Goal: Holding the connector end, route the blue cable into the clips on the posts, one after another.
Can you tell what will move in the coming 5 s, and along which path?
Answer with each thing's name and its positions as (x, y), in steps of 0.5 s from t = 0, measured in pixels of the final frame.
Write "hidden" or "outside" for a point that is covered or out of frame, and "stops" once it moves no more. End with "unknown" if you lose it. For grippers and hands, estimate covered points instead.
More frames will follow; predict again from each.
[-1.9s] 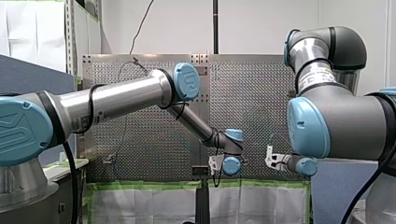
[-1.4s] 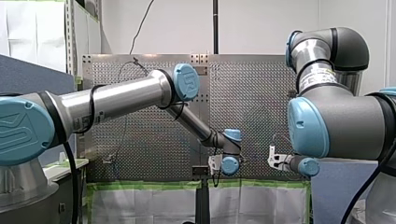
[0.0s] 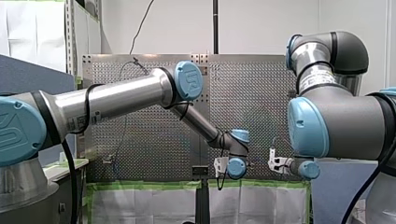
robot's left gripper: (244, 162) (237, 167) (238, 167) (242, 165) (238, 161) (234, 168) (234, 164) (235, 162) (233, 160) (232, 159) (227, 157)
robot's right gripper: (278, 164) (278, 166) (277, 166) (278, 165) (277, 165) (277, 165) (277, 164) (277, 162) (277, 161) (276, 159) (279, 156)

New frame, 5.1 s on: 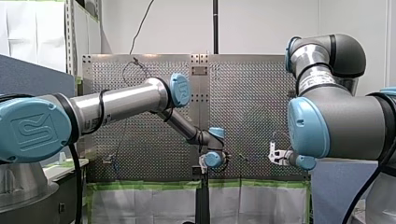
robot's left gripper: (227, 157) (228, 157) (231, 157) (232, 162) (238, 160) (245, 162) (245, 158) (244, 165) stops

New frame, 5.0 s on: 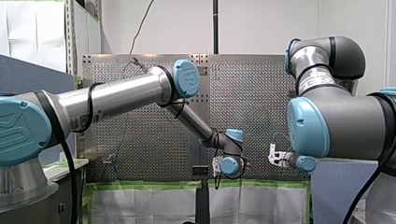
robot's left gripper: (244, 163) (242, 160) (241, 143) (236, 125) (230, 116) (224, 109) (217, 102) (207, 94) (195, 99) (186, 130) (174, 146)
robot's right gripper: (279, 158) (279, 158) (278, 158) (278, 158) (278, 158) (277, 158) (276, 158) (276, 158) (276, 158) (277, 155) (278, 143)

